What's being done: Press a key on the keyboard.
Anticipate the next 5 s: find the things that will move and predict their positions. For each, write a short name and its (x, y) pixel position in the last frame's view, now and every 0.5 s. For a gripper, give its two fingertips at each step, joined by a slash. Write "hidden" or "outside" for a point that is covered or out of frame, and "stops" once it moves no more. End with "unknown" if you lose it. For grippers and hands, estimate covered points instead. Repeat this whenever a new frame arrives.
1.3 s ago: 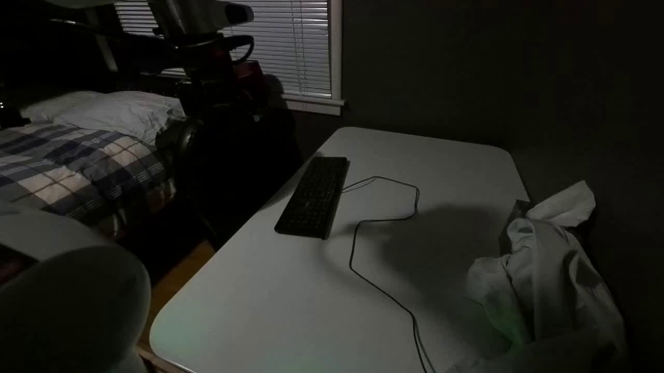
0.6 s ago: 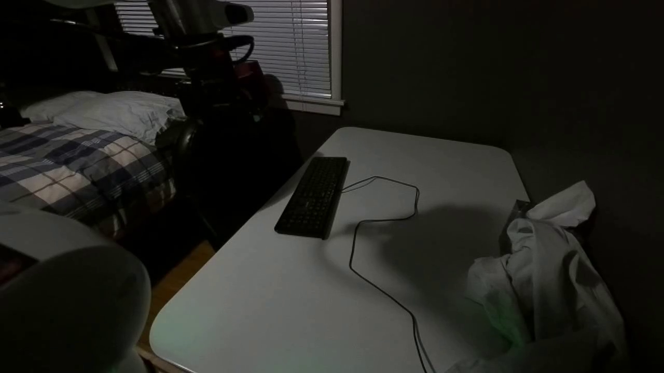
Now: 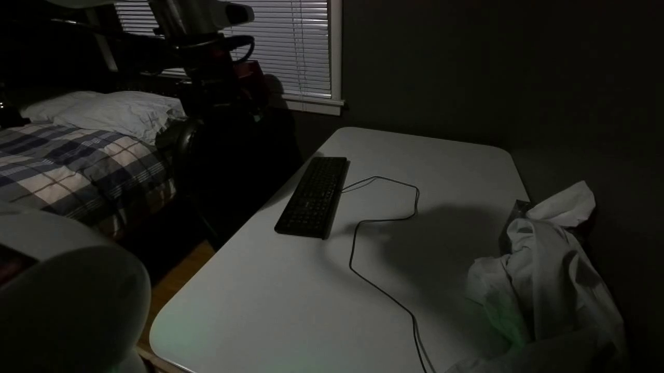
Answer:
gripper: (259, 133)/(219, 135) (282, 144)/(245, 144) (295, 172)/(281, 173) (299, 189)/(299, 189) (304, 200)/(303, 200) (310, 208)/(310, 208) (313, 211)/(312, 211) (315, 213)/(315, 213) stops

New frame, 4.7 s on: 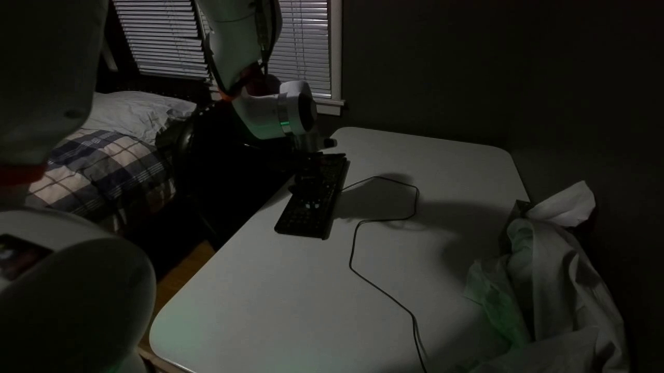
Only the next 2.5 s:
gripper: (316, 215)/(316, 215) (317, 213)/(317, 213) (317, 198)/(317, 198) (314, 172)/(297, 171) (320, 153)/(289, 149) unknown

